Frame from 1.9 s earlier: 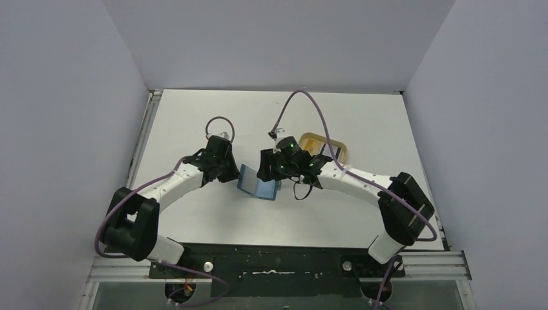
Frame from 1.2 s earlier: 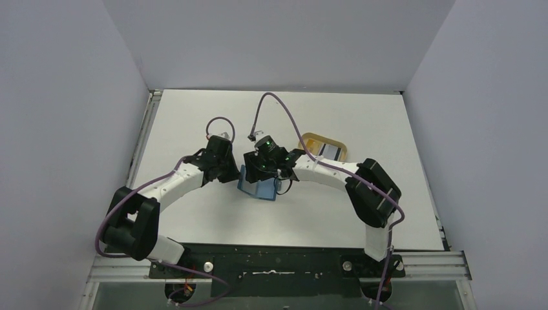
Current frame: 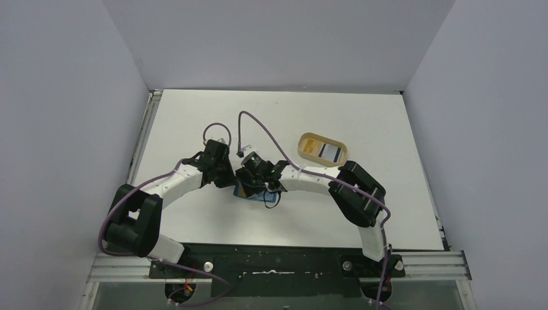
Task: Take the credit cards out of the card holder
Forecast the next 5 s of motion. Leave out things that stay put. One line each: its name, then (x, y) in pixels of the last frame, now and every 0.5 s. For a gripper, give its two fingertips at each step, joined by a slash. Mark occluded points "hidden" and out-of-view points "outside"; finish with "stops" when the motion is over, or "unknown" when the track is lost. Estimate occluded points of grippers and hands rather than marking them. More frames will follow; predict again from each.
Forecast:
blue card holder: (255, 190) (258, 186) (260, 183) (262, 182) (262, 181) (259, 180) stops
gold credit card: (246, 188) (250, 185) (253, 182) (255, 181) (255, 180) (250, 179) (250, 178) (251, 178) (250, 177) (249, 176) (253, 177)
robot's right gripper: (245, 192)/(255, 187) (268, 190)/(279, 185) (281, 174)/(296, 169) (253, 183)/(265, 181) (250, 186)/(261, 185) (243, 183)/(250, 184) (240, 179)/(247, 181) (245, 180)/(253, 183) (245, 176)/(253, 179) (238, 171)/(244, 174) (245, 172)/(251, 176)

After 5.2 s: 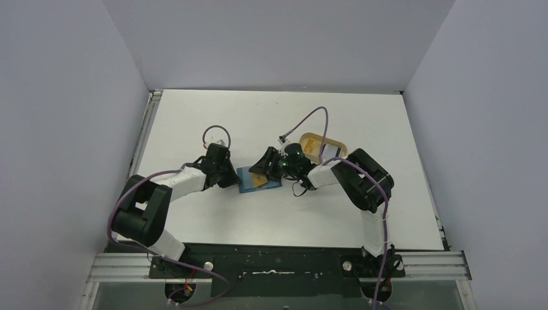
gold credit card: (259, 176) (259, 177) (261, 177) (265, 178) (281, 169) (328, 139) (324, 143) (319, 145) (313, 144) stops
robot's right gripper: (249, 171)/(255, 175) (253, 174)/(257, 176) (255, 174)/(260, 176) (261, 176)/(262, 177) (278, 169)/(278, 169) (320, 137)/(320, 137) (319, 144)/(319, 144) (314, 143)/(314, 143) (306, 141)/(307, 142) (308, 141)/(312, 143) (312, 143)/(317, 144)

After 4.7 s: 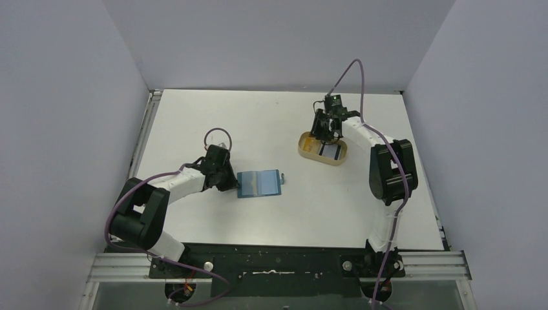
robot's left gripper: (239, 185)/(239, 185) (237, 186)/(237, 186) (240, 171)/(240, 171) (243, 171)/(243, 171) (242, 179)/(242, 179) (241, 187)/(241, 187) (246, 184)/(246, 184) (246, 183)/(246, 183) (246, 183)/(246, 183) (239, 185)/(239, 185) (235, 188)/(235, 188)
robot's right gripper: (309, 136)/(313, 137) (311, 142)/(316, 143) (296, 146)/(302, 146) (303, 150)/(309, 150) (296, 147)/(304, 148) (256, 172)/(265, 172) (253, 182)/(262, 182) (251, 181)/(260, 181) (249, 178)/(257, 180) (240, 181)/(247, 183) (235, 188)/(242, 189)

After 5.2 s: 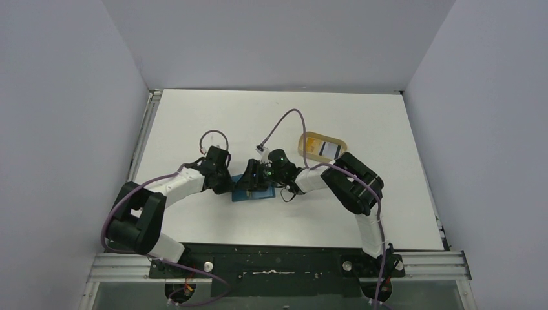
gold credit card: (245, 188) (245, 189) (246, 191) (249, 188) (253, 188) (263, 188) (293, 140) (309, 137) (312, 142) stops
robot's right gripper: (234, 188)/(240, 190) (234, 190)/(238, 192) (240, 192)/(242, 193) (246, 188)/(248, 190) (250, 190)/(250, 190) (263, 192)/(263, 192) (287, 140)/(287, 140) (310, 139)/(310, 139) stops

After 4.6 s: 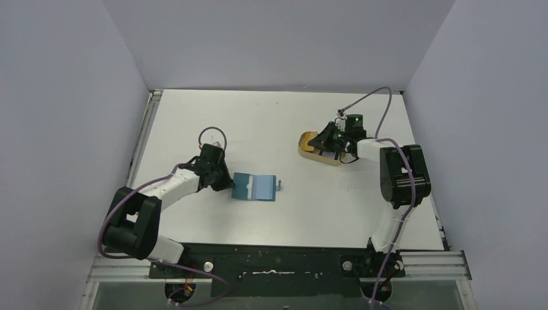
blue card holder: (254, 187) (253, 186) (252, 186) (248, 184) (245, 183) (243, 183) (241, 183) (239, 182) (238, 187) (241, 192) (241, 193)
robot's left gripper: (234, 185)/(234, 185) (232, 184)/(232, 184) (232, 184)/(232, 184) (229, 180)/(229, 180) (228, 176)/(228, 176) (227, 176)/(227, 176) (227, 176)/(227, 176) (224, 174)/(224, 174) (236, 176)/(241, 175) (222, 175)/(239, 171) (203, 190)/(212, 185)
robot's right gripper: (308, 144)/(308, 144) (309, 143)/(309, 143) (309, 144)/(312, 147) (310, 136)/(318, 141) (265, 160)/(276, 159) (256, 176)/(266, 174) (258, 181)/(267, 179) (263, 183)/(263, 183) (269, 188)/(269, 188) (273, 188)/(273, 188) (273, 188)/(273, 188)

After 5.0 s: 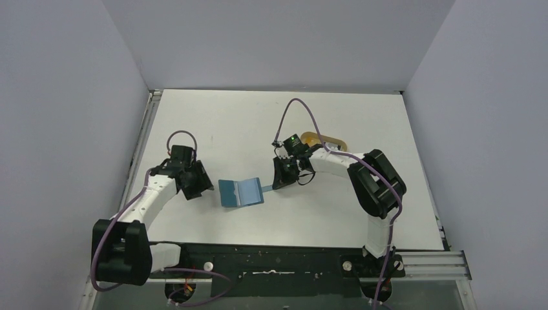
blue card holder: (241, 193) (242, 192) (249, 191) stops
robot's left gripper: (203, 193)/(212, 188) (214, 201)/(222, 197) (226, 186)/(234, 183) (241, 183)/(248, 181) (242, 183)/(249, 181) (245, 181)/(251, 178) stops
robot's right gripper: (273, 188)/(273, 188) (274, 189)/(274, 189) (274, 188)/(274, 188) (275, 189)/(275, 189) (275, 189)/(275, 189) (263, 185)/(263, 185) (251, 191)/(258, 189) (254, 191)/(259, 190) (254, 188)/(255, 188) (259, 187)/(259, 187) (257, 184)/(258, 184)

